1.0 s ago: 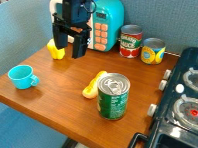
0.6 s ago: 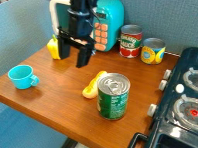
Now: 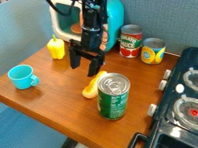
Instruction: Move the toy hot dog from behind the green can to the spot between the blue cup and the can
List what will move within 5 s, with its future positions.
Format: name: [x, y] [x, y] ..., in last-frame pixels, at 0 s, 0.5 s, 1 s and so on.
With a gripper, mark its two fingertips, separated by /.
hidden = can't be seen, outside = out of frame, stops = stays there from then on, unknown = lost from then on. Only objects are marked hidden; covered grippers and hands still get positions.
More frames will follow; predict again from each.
yellow toy hot dog: [95, 85] [95, 85] [95, 84] [94, 83] [94, 82] [93, 83] [92, 78] [87, 69] [82, 60] [76, 63] [70, 66]
black robot gripper: [75, 68]/[92, 76] [79, 70]/[97, 77] [81, 73]/[99, 80] [83, 76]/[102, 83] [84, 81]/[103, 88] [86, 83]/[100, 88] [87, 77]/[100, 83] [82, 68]/[94, 74] [76, 60]/[88, 66] [70, 63]/[83, 69] [63, 66]/[77, 71]

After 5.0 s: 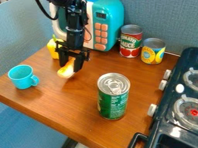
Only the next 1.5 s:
yellow toy hot dog: [70, 66] [70, 70] stops
black robot gripper: [63, 66]/[77, 71] [63, 70]/[76, 75] [61, 71]/[78, 76] [71, 51]/[87, 61]

